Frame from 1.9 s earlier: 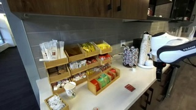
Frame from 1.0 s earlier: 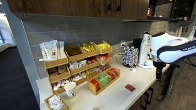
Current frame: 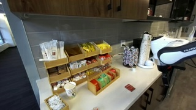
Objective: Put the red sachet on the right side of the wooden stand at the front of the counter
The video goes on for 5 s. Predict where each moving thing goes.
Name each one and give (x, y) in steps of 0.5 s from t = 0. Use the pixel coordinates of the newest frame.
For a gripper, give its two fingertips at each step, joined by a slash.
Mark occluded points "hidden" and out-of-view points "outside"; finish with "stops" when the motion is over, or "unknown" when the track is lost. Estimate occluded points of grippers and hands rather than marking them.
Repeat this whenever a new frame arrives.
gripper: (167, 79)/(167, 86) (182, 90)/(182, 98) (178, 90)/(178, 97) (149, 87)/(145, 92) (149, 87)/(145, 91) (140, 83)/(137, 87) (135, 83)/(131, 87) (132, 83)/(129, 87) (130, 84)/(128, 88) (129, 86)/(128, 87) (129, 86)/(129, 86)

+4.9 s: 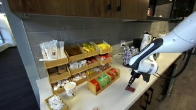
gripper: (129, 86)/(129, 86) (128, 84)/(128, 84) (128, 83)/(127, 84) (129, 84)/(127, 88) (128, 86)/(127, 88) (127, 87)/(127, 87) (129, 85)/(128, 88) (128, 85)/(128, 91) (128, 88)/(127, 93) (127, 90)/(127, 91) (127, 89)/(127, 89)

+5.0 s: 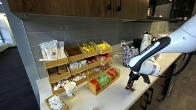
red sachet: (130, 89) (125, 78) (124, 77) (120, 71) (117, 72) (115, 72) (115, 71) (114, 71) stops
gripper: (127, 89)/(127, 89) (121, 78)/(121, 78) (121, 77)/(121, 77) (117, 70)/(117, 70) (114, 69)/(114, 69) (113, 69)/(113, 69) (113, 67)/(113, 67) (113, 69)/(113, 69) (113, 68)/(113, 68) (112, 69)/(112, 69) (112, 69)/(112, 70)

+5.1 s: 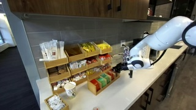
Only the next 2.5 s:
gripper: (113, 69)/(112, 70) (114, 68)/(112, 73) (116, 67)/(115, 72) (122, 69)/(121, 75) (126, 74)/(126, 80) (127, 70)/(126, 74)

